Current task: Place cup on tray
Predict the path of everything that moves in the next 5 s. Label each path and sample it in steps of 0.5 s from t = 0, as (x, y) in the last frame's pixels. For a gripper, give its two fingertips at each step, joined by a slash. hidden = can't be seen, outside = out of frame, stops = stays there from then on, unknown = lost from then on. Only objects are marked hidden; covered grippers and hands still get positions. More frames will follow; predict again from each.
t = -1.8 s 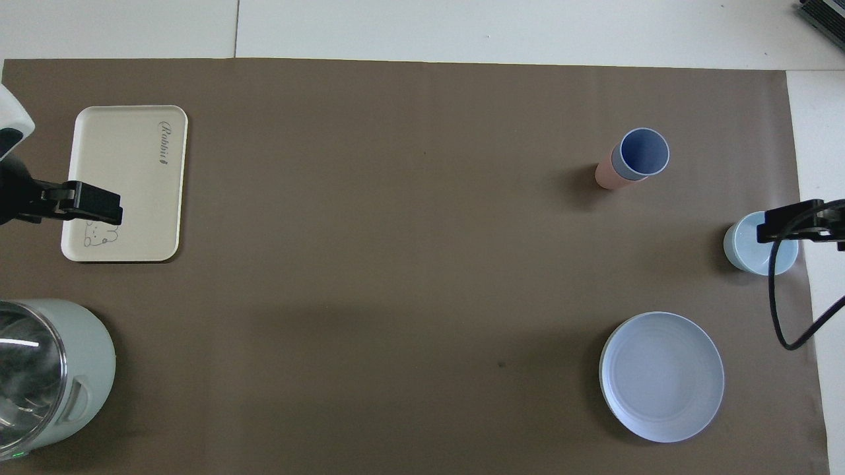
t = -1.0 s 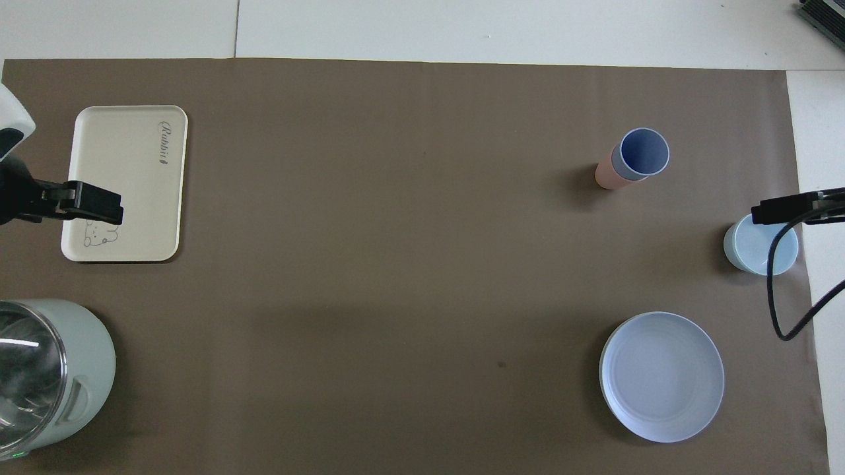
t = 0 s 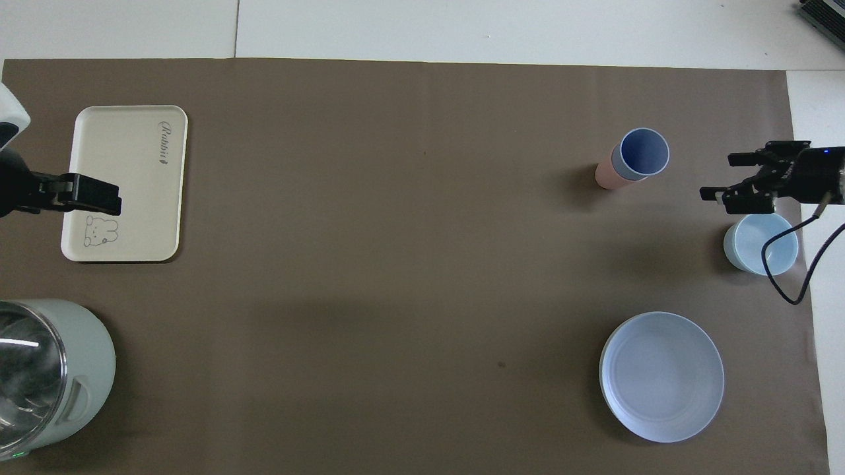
blue ribbed cup: (634, 158) (634, 158) (634, 158) (633, 156) (631, 158) (629, 160) (632, 151) (651, 128) (662, 121) (598, 132) (511, 161)
pink cup: (626, 165) (626, 165) (626, 165) (625, 164) (623, 165) (621, 166) (625, 158) (643, 141) (655, 139) (601, 152) (519, 181)
robot's left gripper: (113, 206)/(37, 205) (113, 204)/(37, 203) (115, 203)/(40, 202) (117, 202)/(42, 201) (116, 201)/(41, 200) (116, 201)/(41, 200) (116, 199)/(41, 198) (138, 187)/(71, 188) (230, 152)/(182, 167) (331, 91)/(297, 127) (442, 86)/(416, 121)
robot's right gripper: (730, 160)/(703, 191) (695, 160)/(677, 195) (660, 154)/(643, 189) (645, 148)/(626, 182) (641, 149)/(621, 183) (627, 150)/(608, 184) (629, 144)/(610, 174) (646, 121)/(622, 150) (682, 119)/(650, 145) (614, 140)/(571, 161) (540, 167)/(494, 189)

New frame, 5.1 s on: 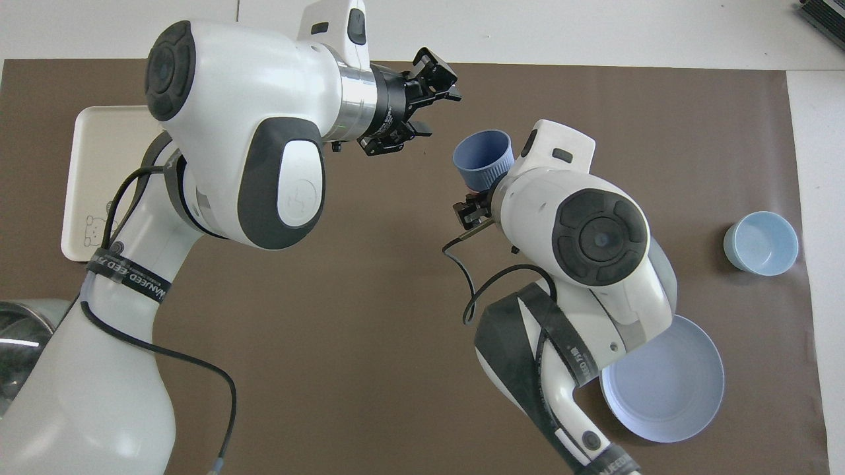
blue ribbed cup: (490, 169) (490, 166) (490, 166) (491, 163) (486, 154) (411, 113) (277, 96) (150, 118) (87, 138) (103, 149) (98, 145)
pink cup: (499, 189) (499, 186) (499, 186) (499, 186) (499, 185) (502, 181) (530, 166) (593, 135) (633, 127) (626, 156) (625, 172)
robot's left gripper: (455, 93)/(428, 126) (455, 137)/(422, 164) (486, 161)/(453, 184) (474, 173)/(466, 178) (466, 167)/(461, 170) (392, 114)/(388, 117) (234, 79)/(229, 81) (80, 100)/(75, 100) (62, 140)/(58, 141) (77, 144)/(71, 145) (92, 122)/(54, 121)
robot's right gripper: (521, 176)/(475, 197) (521, 173)/(476, 194) (522, 173)/(476, 194) (523, 173)/(477, 193) (522, 172)/(476, 192) (522, 172)/(477, 192) (553, 144)/(507, 166) (630, 103)/(592, 126) (636, 114)/(609, 141) (633, 140)/(611, 169) (631, 156)/(610, 186)

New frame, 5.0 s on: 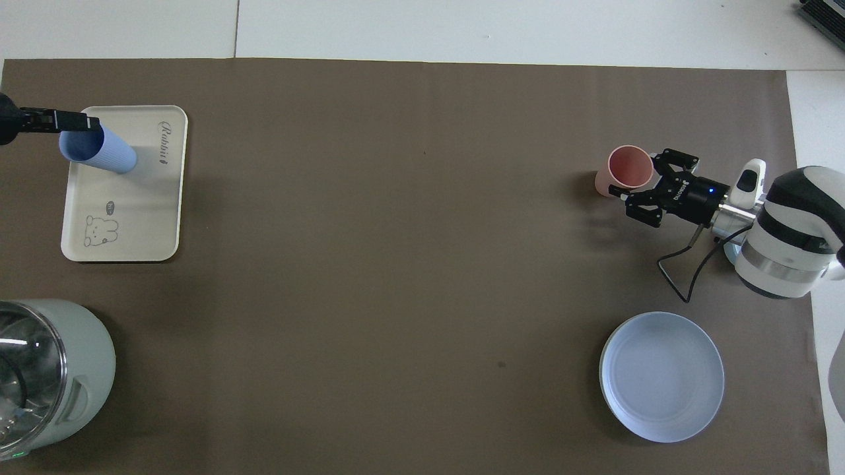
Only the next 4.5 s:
robot's left gripper: (92, 122)/(54, 122) (128, 133)/(78, 128) (89, 179)/(25, 174) (82, 229)/(10, 224) (83, 226)/(6, 221) (77, 212)/outside (83, 203)/(5, 199) (89, 206)/(12, 202) stops
robot's right gripper: (631, 156)/(610, 186) (645, 147)/(619, 181) (668, 135)/(638, 161) (691, 135)/(647, 158) (779, 180)/(713, 188) (843, 230)/(765, 228) (815, 237)/(743, 230) (819, 236)/(745, 230) (816, 237)/(743, 231) (810, 241)/(737, 233)

